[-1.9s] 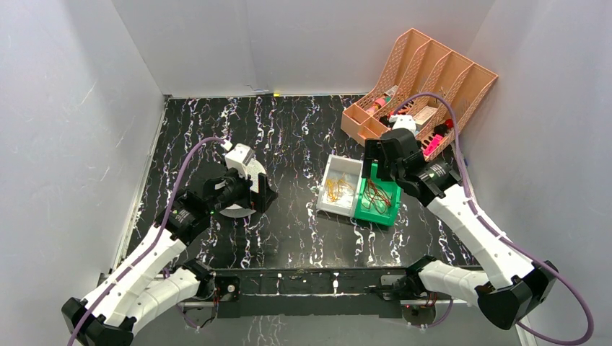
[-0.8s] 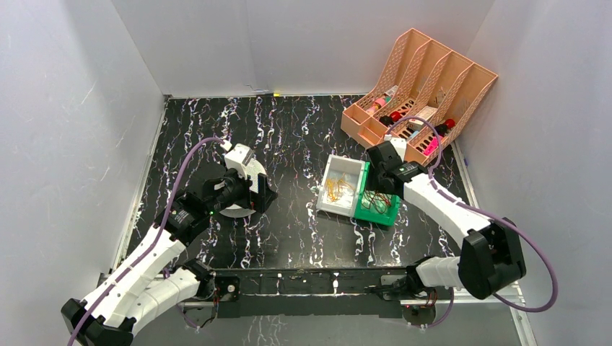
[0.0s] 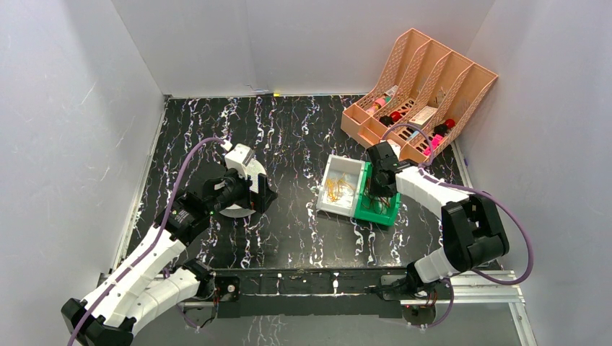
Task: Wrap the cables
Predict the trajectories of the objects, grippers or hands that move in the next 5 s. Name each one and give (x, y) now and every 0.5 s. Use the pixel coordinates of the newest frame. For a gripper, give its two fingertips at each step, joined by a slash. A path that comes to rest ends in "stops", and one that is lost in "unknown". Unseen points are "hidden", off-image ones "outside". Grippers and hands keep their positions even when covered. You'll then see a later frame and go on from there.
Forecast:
red cable: (377, 197) (377, 196) (375, 190) (358, 158) (341, 135) (335, 172) (325, 204) (319, 222) stops
robot's left gripper: (253, 183)/(277, 194) (253, 183)/(277, 194) (254, 183)/(278, 195) (259, 183)/(281, 196) (255, 182)/(276, 198) (254, 170)/(271, 194) (274, 168)/(290, 185) (284, 180)/(301, 185) (290, 192)/(304, 194) (296, 196)/(305, 197) (301, 198)/(301, 198)
robot's right gripper: (375, 193)/(381, 194) (378, 194)/(378, 194) (383, 166)/(383, 166) (379, 123)/(379, 123) (363, 80)/(363, 80) (335, 139)/(335, 139) (327, 185)/(327, 185) (310, 203)/(310, 203) (306, 208)/(306, 208) (299, 210)/(299, 210) (298, 207)/(298, 207)

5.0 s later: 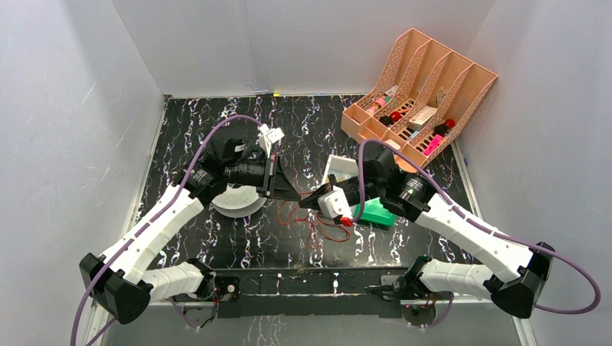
red cable: (315, 221) (312, 218) (308, 213) (309, 217) (309, 221) (313, 219) (322, 211) (324, 210) (320, 214) (317, 216) (315, 219)
robot's left gripper: (301, 198)/(301, 198) (294, 188)/(294, 188) (288, 175)/(289, 175) (293, 183)/(293, 184) (292, 193)/(291, 194) (286, 199)/(286, 204) (271, 182)/(278, 213) (274, 178)/(289, 194) (289, 184)/(302, 189) (295, 189)/(301, 191) (299, 190)/(299, 190)
robot's right gripper: (298, 205)/(298, 205) (311, 211)/(311, 211) (311, 214)/(312, 198) (294, 205)/(295, 188) (287, 221)/(284, 209) (289, 202)/(289, 202) (313, 169)/(313, 169) (313, 166)/(313, 166) (303, 178)/(303, 178) (302, 175)/(302, 175) (305, 180)/(305, 180)

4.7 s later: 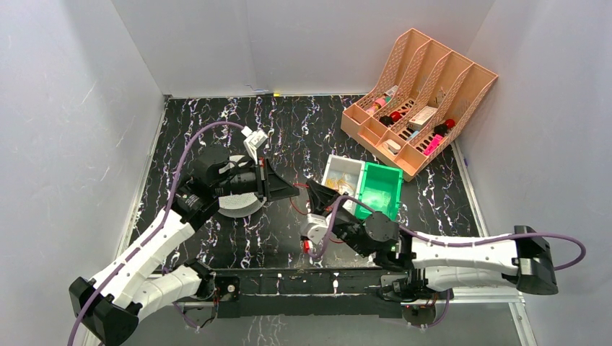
red cable: (317, 216) (314, 222) (312, 231) (311, 232) (311, 232) (312, 231) (314, 223) (322, 214) (329, 209) (335, 215) (336, 215)
robot's left gripper: (299, 191)/(299, 191) (295, 206)/(295, 207) (291, 218)/(291, 218) (290, 220)/(290, 221) (290, 220)/(290, 220) (291, 215)/(291, 216) (280, 195)/(289, 210) (256, 185)/(277, 196) (248, 190)/(270, 200) (248, 184)/(266, 197) (248, 185)/(252, 189)
robot's right gripper: (306, 181)/(306, 181) (308, 205)/(316, 185) (297, 226)/(304, 202) (299, 219)/(301, 208) (292, 227)/(292, 218) (291, 225)/(291, 225) (297, 211)/(297, 211) (315, 189)/(315, 189) (332, 185)/(332, 185) (344, 192)/(344, 192) (348, 194)/(348, 194)

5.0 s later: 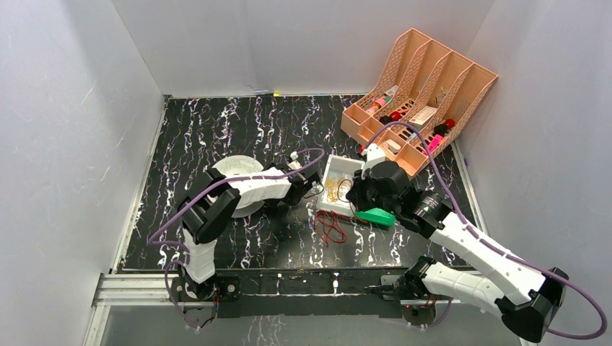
red cable: (336, 215) (336, 215) (336, 212) (334, 211) (327, 210) (316, 209) (313, 206) stops
white spool: (237, 186) (237, 182) (248, 191) (270, 202) (285, 207) (286, 204) (289, 196) (295, 190) stops
robot's left gripper: (247, 185)/(257, 193) (244, 177)/(244, 178) (247, 180)/(247, 180) (265, 192)/(265, 192) (273, 197)/(274, 198) (269, 196)/(276, 198) (269, 198)/(273, 199) (275, 195)/(276, 195) (280, 197)/(281, 197) (280, 198)/(282, 199) (276, 195)/(283, 199)
robot's right gripper: (348, 194)/(348, 194) (349, 194)/(349, 194) (347, 186)/(347, 186) (346, 185)/(346, 185) (334, 189)/(334, 189) (310, 184)/(310, 184) (299, 174)/(299, 174) (302, 171)/(302, 171) stops

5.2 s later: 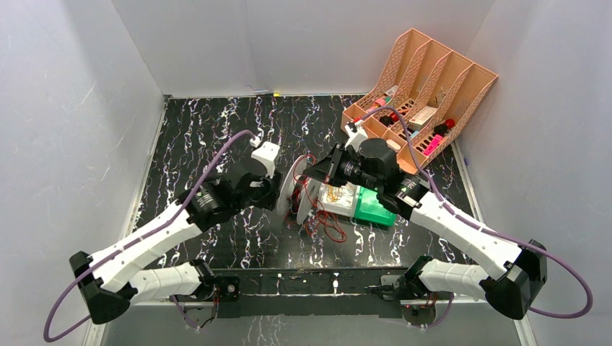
white spool: (298, 190) (298, 190) (298, 190) (298, 190) (298, 190) (297, 190) (295, 194) (290, 199) (284, 203) (278, 205) (277, 201)
robot's left gripper: (266, 187)/(278, 193) (267, 167)/(284, 173) (280, 167)/(296, 171) (284, 172)/(299, 176) (283, 175)/(297, 179) (289, 177)/(292, 178) (287, 179)/(288, 179) (280, 185)/(281, 186) (272, 190)/(272, 190) (269, 188)/(269, 189) (267, 183)/(268, 183)
robot's right gripper: (305, 171)/(305, 171) (301, 168)/(301, 168) (304, 169)/(304, 169) (302, 175)/(302, 175) (302, 175)/(302, 175) (301, 176)/(301, 176) (302, 172)/(302, 172) (315, 170)/(318, 171) (322, 183)/(333, 182) (325, 212)/(335, 211) (312, 213)/(322, 209)

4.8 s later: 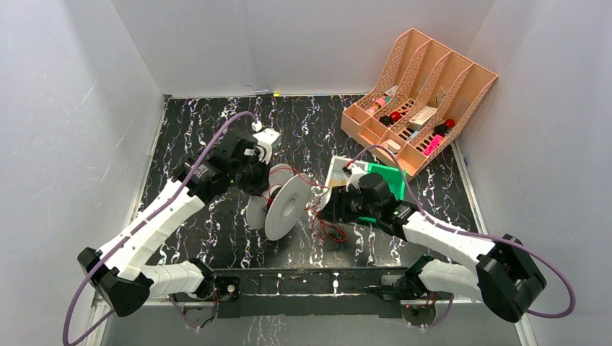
red cable: (308, 206) (306, 204) (305, 203) (307, 205) (314, 205) (316, 203) (310, 205) (294, 212) (280, 218) (277, 220) (275, 215)
white spool: (277, 202) (277, 199) (274, 201) (268, 213) (271, 218) (276, 209) (280, 186) (279, 172) (275, 169) (274, 174) (271, 182)
robot's left gripper: (268, 186)/(269, 187) (266, 183)/(267, 183) (261, 184)/(262, 185) (256, 195)/(257, 196) (259, 200)/(260, 200) (263, 188)/(264, 189) (264, 167)/(265, 167) (261, 157)/(262, 157) (259, 161)/(260, 161) (257, 167)/(258, 167) (256, 174)/(257, 174)
robot's right gripper: (318, 214)/(329, 212) (313, 213)/(318, 211) (322, 203)/(322, 203) (338, 193)/(338, 193) (360, 188)/(360, 188) (345, 204)/(345, 204) (321, 221)/(321, 221) (301, 237)/(301, 237) (281, 238)/(281, 238) (261, 227)/(261, 226) (256, 206)/(257, 205)

